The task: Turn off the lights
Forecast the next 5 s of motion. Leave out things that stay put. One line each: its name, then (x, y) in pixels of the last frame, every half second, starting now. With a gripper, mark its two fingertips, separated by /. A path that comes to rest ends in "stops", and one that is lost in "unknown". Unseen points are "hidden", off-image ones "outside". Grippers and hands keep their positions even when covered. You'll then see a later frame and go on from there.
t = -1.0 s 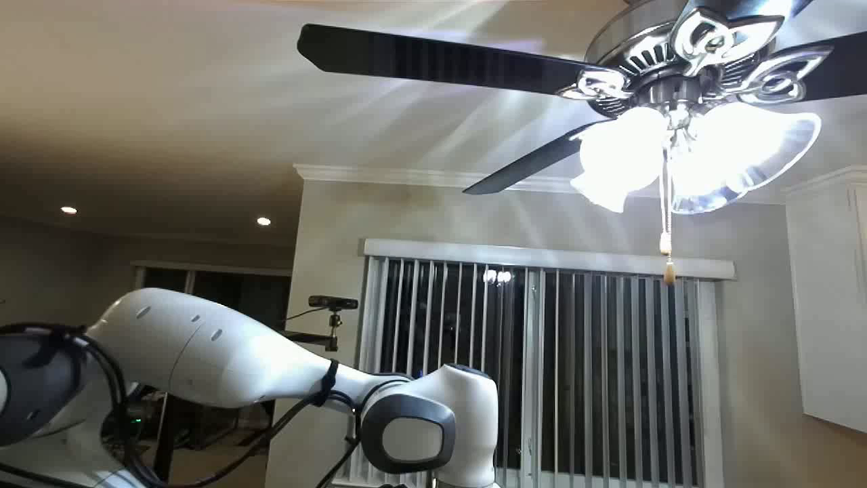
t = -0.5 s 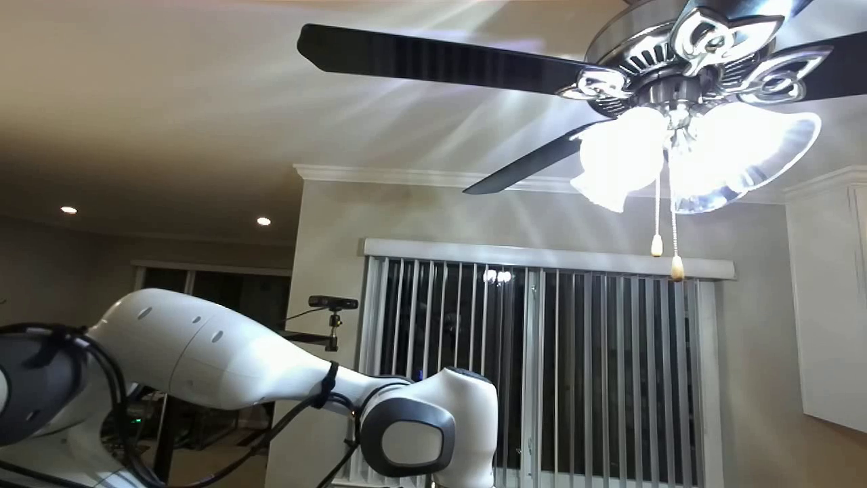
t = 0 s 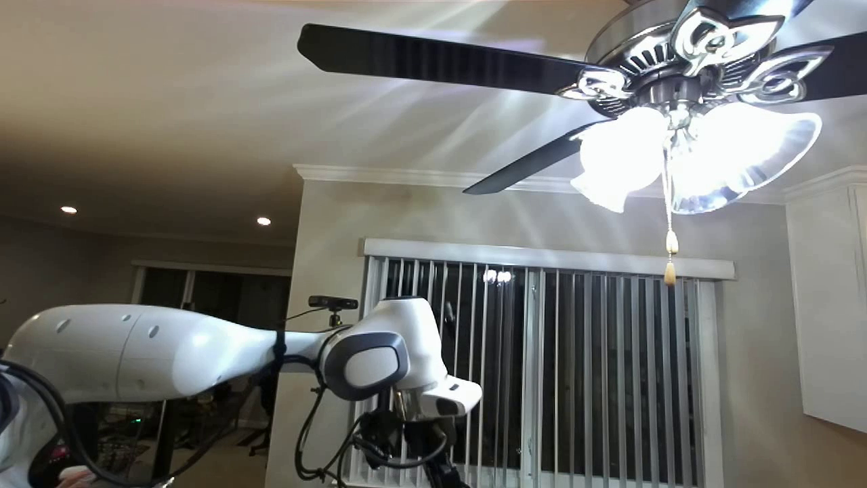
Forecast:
gripper: outside (483, 412)/(465, 397) (533, 361)/(519, 346) (568, 333)/(552, 315) (563, 338)/(547, 321) (574, 297)/(551, 286) (603, 293)/(572, 289) (633, 265)/(600, 266) (665, 249)/(630, 255) (693, 246)/(657, 256) (699, 252)/(664, 261)

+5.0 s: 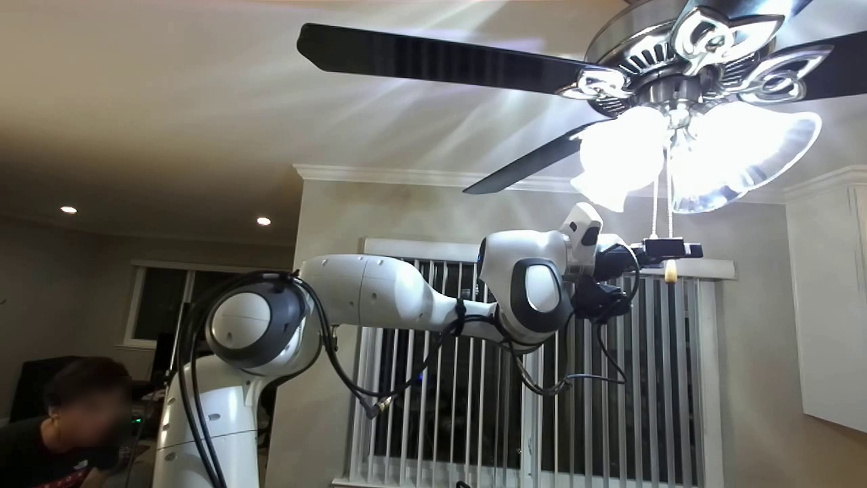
gripper: (699, 252)/(664, 261) (706, 252)/(670, 262) (707, 253)/(671, 263) (706, 256)/(684, 262) (699, 258)/(694, 260) (700, 262)/(694, 264) (701, 267)/(696, 268) (705, 280)/(686, 283) (719, 304)/(682, 308) (745, 338)/(703, 341) (740, 344)/(698, 346)

